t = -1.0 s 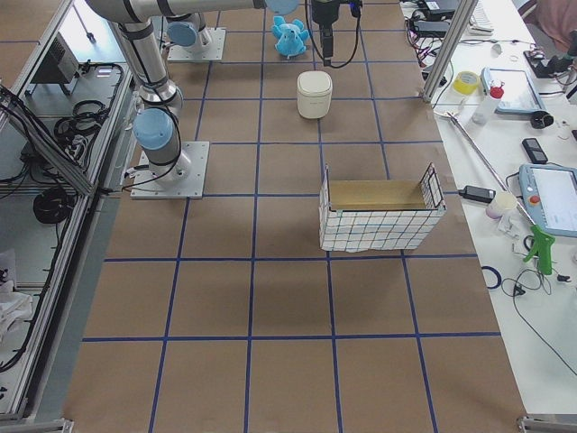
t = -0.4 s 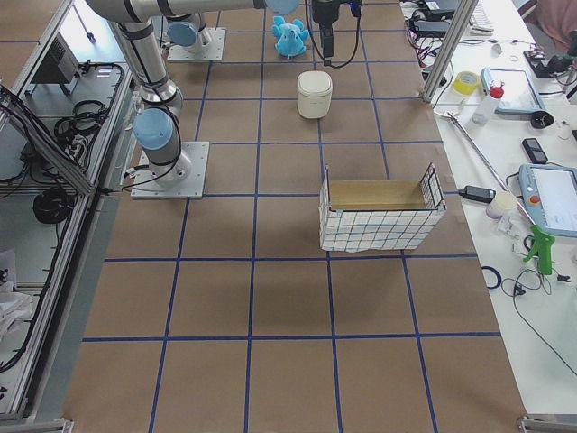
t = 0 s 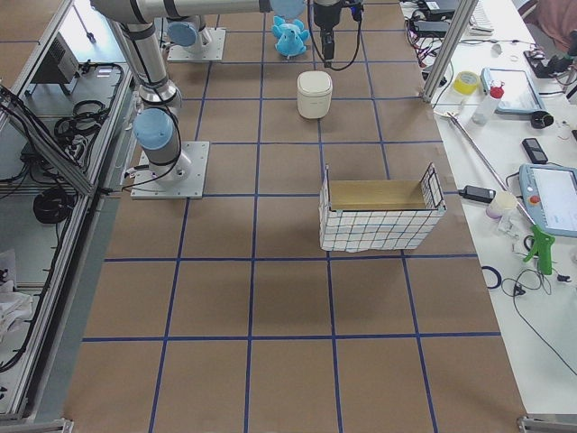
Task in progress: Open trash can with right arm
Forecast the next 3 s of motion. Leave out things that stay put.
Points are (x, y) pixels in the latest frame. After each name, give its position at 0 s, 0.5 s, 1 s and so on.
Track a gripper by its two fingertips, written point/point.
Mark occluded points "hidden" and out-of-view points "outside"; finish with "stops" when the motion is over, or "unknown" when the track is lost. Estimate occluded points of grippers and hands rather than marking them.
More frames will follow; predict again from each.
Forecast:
black robot gripper: (328, 68)/(328, 66) (331, 69)/(331, 67) (327, 78)/(327, 76) (319, 88)/(319, 86) (321, 83)/(321, 81) (327, 74)/(327, 72) (334, 64)/(334, 62)

